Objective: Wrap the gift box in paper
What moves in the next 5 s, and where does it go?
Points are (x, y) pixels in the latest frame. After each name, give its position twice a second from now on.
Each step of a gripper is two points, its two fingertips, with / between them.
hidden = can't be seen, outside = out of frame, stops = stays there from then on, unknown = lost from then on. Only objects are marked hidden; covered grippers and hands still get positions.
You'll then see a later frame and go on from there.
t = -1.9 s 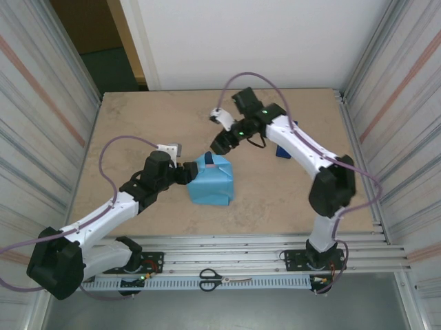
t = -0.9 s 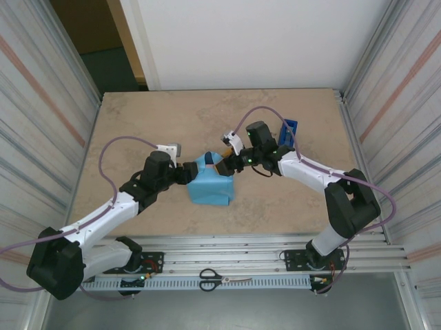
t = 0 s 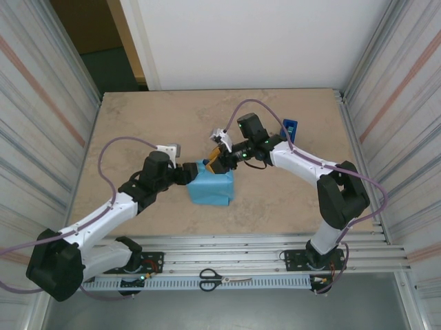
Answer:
robot's left gripper: (182, 166)/(196, 167) (180, 171)/(193, 171) (180, 158)/(197, 155) (181, 166)/(193, 161) (186, 171)/(194, 168) (183, 171)/(198, 165) (188, 176)/(200, 172) (189, 177)/(200, 174) (191, 177)/(201, 174) (190, 178)/(202, 175) (185, 168)/(198, 162)
robot's right gripper: (206, 167)/(207, 161) (207, 170)/(208, 164) (209, 174)/(209, 167) (210, 178)/(210, 171) (209, 178)/(210, 171) (209, 178)/(210, 170) (209, 178)/(209, 170) (211, 149)/(220, 140) (222, 160)/(243, 165) (218, 173)/(233, 176) (219, 173)/(230, 175)

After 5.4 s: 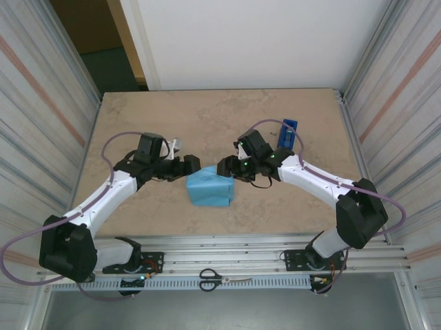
robot's left gripper: (188, 172)/(202, 167) (190, 178)/(203, 176) (191, 178)/(204, 177) (191, 178)/(204, 176) (191, 175)/(205, 173) (192, 178)/(204, 177) (193, 178)/(205, 178) (189, 172)/(202, 169) (193, 177)/(204, 175) stops
robot's right gripper: (218, 172)/(230, 175) (218, 172)/(232, 176) (217, 168)/(234, 172) (220, 175)/(235, 179) (220, 174)/(234, 178) (220, 174)/(234, 178) (217, 175)/(235, 179) (218, 174)/(234, 178) (217, 173)/(234, 177) (267, 134)/(277, 140) (292, 144)/(295, 148)

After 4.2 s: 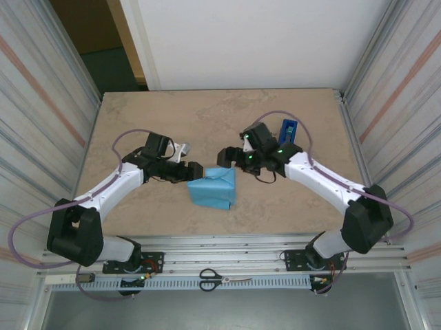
robot's right gripper: (220, 161)/(240, 166) (291, 134)/(296, 139) (291, 142)/(294, 146) (289, 137)/(291, 141) (287, 138)/(289, 141) (288, 138)/(289, 140) (288, 136)/(288, 136) (288, 142)/(289, 142) (284, 155)/(284, 155) stops

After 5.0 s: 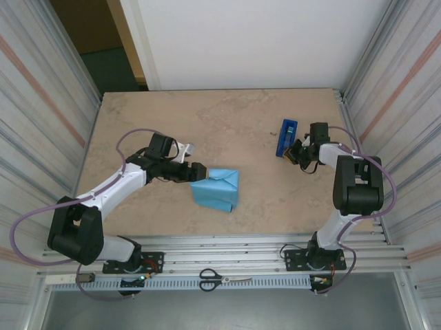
robot's left gripper: (197, 177)/(208, 176) (197, 177)/(208, 176) (197, 177)/(208, 176) (199, 178)/(210, 178) (199, 178)/(210, 178) (199, 178)/(210, 177) (199, 178)/(210, 178) (198, 172)/(210, 171) (205, 163)/(205, 163) (215, 171)/(215, 171) (216, 176)/(217, 176)
robot's right gripper: (285, 156)/(285, 156) (286, 157)/(286, 158) (285, 166)/(285, 167) (249, 159)/(249, 159) (218, 169)/(218, 169) (216, 174)/(216, 174) (218, 181)/(218, 181) stops

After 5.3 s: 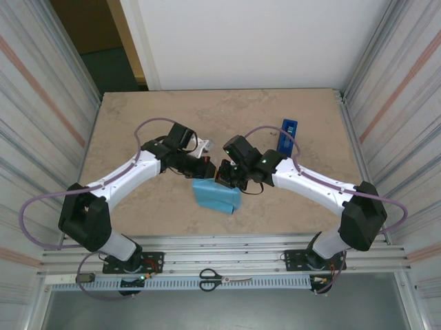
gift box wrapped in blue paper: (217, 190) (217, 190) (218, 190) (220, 191) (220, 191) (220, 191) (220, 191) (221, 190) (221, 186) (224, 173) (227, 161)
robot's left gripper: (217, 176)/(217, 176) (217, 175)/(217, 175) (217, 175)/(217, 175) (219, 175)/(219, 175) (221, 176)/(221, 176) (221, 175)/(221, 175) (219, 169)/(224, 169) (186, 169)/(202, 176) (184, 183)/(201, 191) (195, 165)/(208, 167) (174, 155)/(189, 153)
robot's right gripper: (217, 181)/(218, 181) (216, 179)/(219, 181) (216, 176)/(223, 180) (219, 177)/(219, 177) (222, 183)/(222, 183) (221, 183)/(221, 183) (240, 173)/(255, 176) (246, 198)/(264, 190) (235, 203)/(253, 190) (235, 172)/(250, 168) (248, 153)/(268, 150)

